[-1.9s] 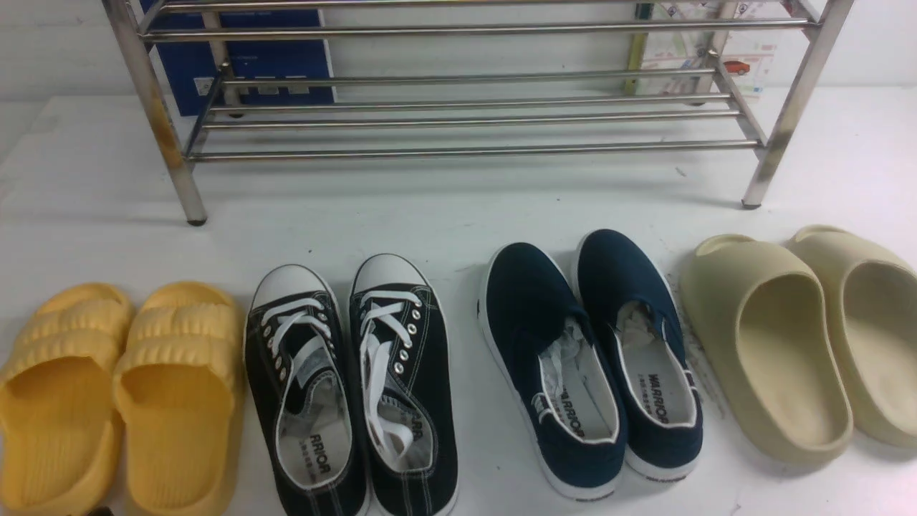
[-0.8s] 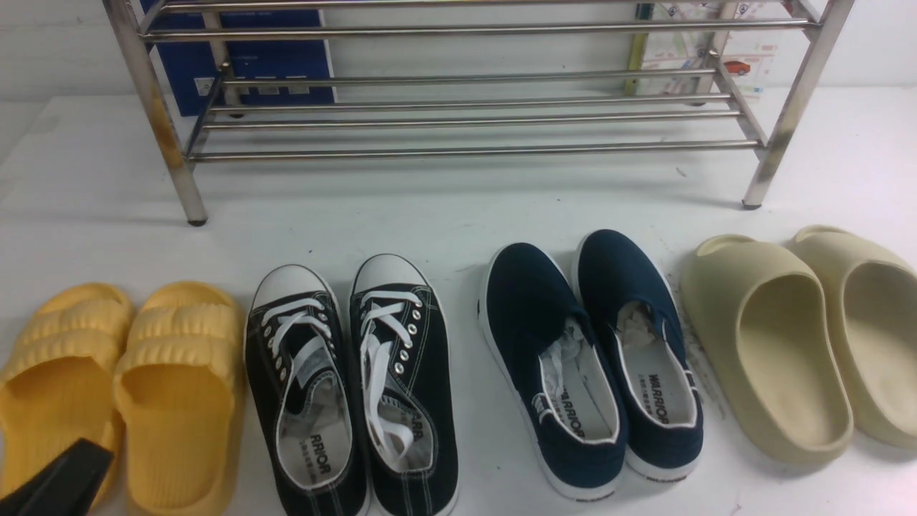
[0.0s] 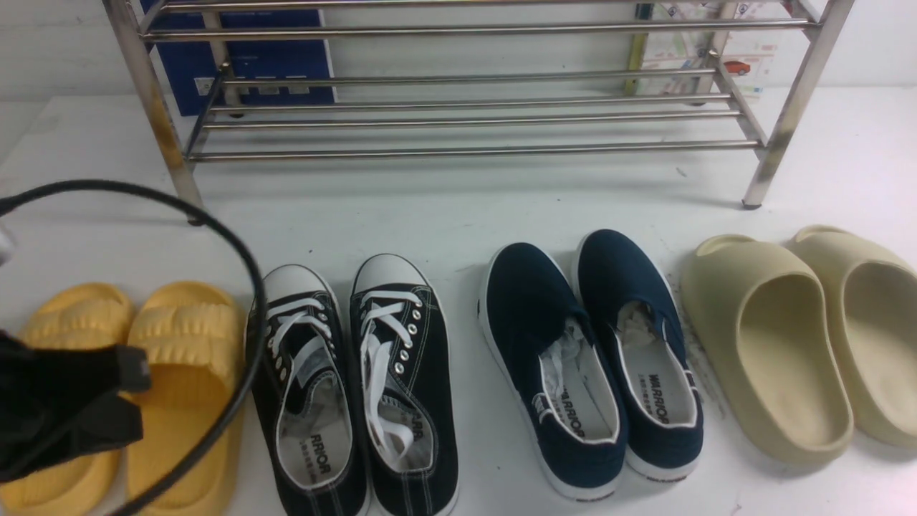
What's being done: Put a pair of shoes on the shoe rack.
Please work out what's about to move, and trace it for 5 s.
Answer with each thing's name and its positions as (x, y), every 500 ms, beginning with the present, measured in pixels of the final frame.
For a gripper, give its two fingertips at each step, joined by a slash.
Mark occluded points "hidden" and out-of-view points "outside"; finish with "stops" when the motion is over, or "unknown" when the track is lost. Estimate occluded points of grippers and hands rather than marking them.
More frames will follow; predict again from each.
black lace-up sneaker: (307, 396) (307, 396) (307, 396) (307, 390) (307, 314) (324, 205) (340, 138) (347, 108) (355, 115) stops
robot's left gripper: (123, 429)/(123, 429) (291, 426)/(293, 426) (246, 468)/(307, 455) (281, 483)/(283, 483) (233, 408)/(235, 408) (281, 269)/(282, 269) (304, 186)/(305, 186) (317, 152)/(317, 152) (315, 134)/(329, 132) (298, 135)/(328, 130) (304, 200)/(320, 199)

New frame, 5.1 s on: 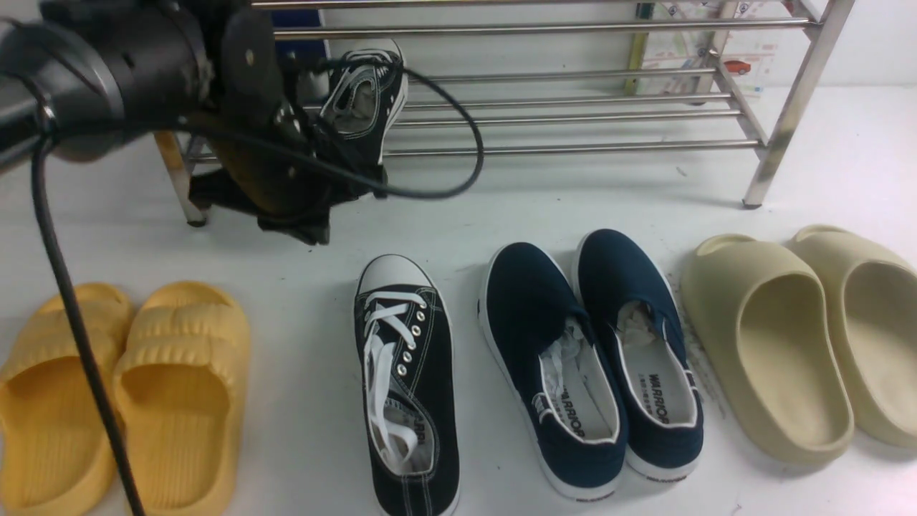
black lace-up sneaker: (407, 388) (407, 388) (407, 388) (407, 388) (407, 388) (407, 388) (407, 388) (407, 388) (434, 325) (474, 226) (477, 151)
robot's left gripper: (316, 230)/(323, 229) (356, 205)/(356, 205) (377, 166)/(377, 166) (364, 162)/(364, 162) (334, 227)/(334, 227) (388, 406)/(388, 406) (345, 430)/(394, 423) (374, 461)/(394, 459) (348, 409)/(356, 408) (431, 277)/(438, 276) (442, 182)/(448, 181)

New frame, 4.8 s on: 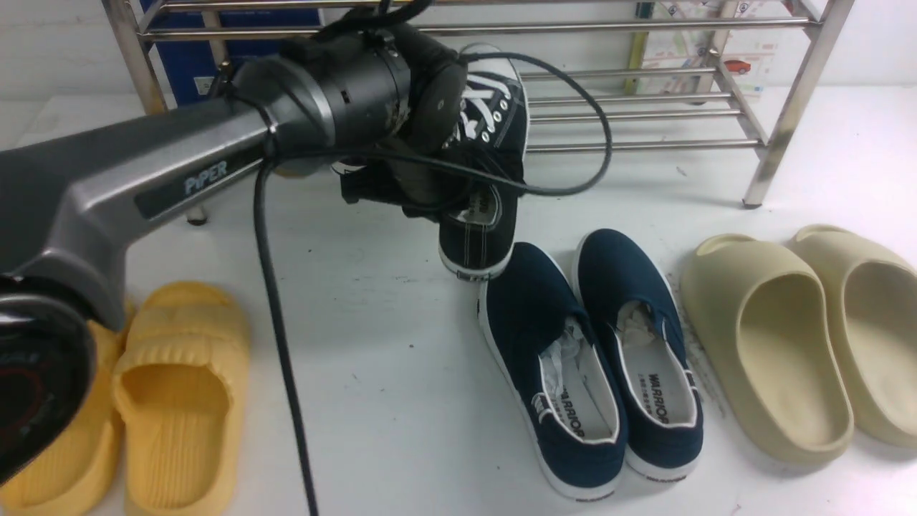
black lace-up sneaker: (481, 162) (470, 134) (459, 110) (456, 100) (456, 107) (456, 113) (456, 112) (458, 108) stops
robot's left gripper: (444, 208)/(450, 207) (445, 172)/(450, 171) (428, 140)/(433, 139) (424, 134)/(432, 132) (419, 116)/(447, 107) (458, 154)/(469, 153) (455, 197)/(455, 197) (462, 157)/(462, 157) (437, 197)/(437, 197) (332, 257)/(332, 257) (225, 376)/(225, 376)

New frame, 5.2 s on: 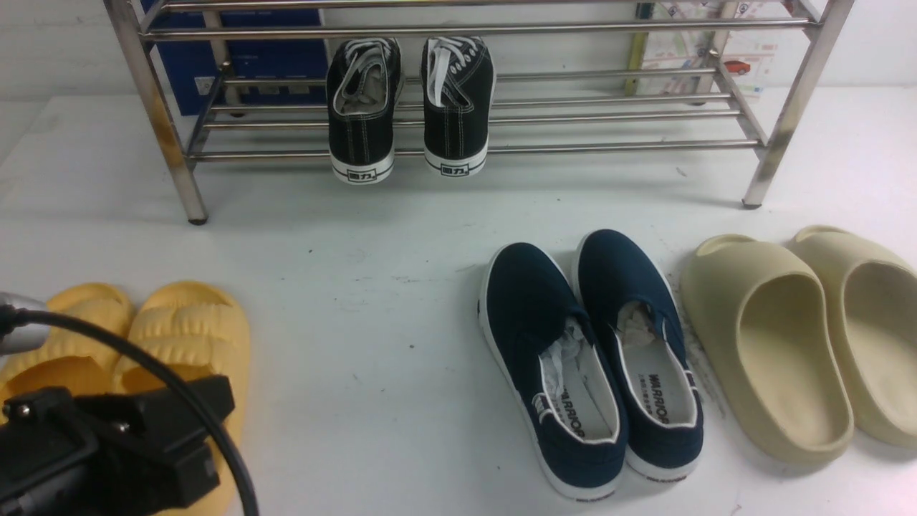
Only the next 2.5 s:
robot's left gripper: (220, 395)/(220, 395) (152, 397)/(152, 397) (40, 511)/(40, 511) outside outside outside

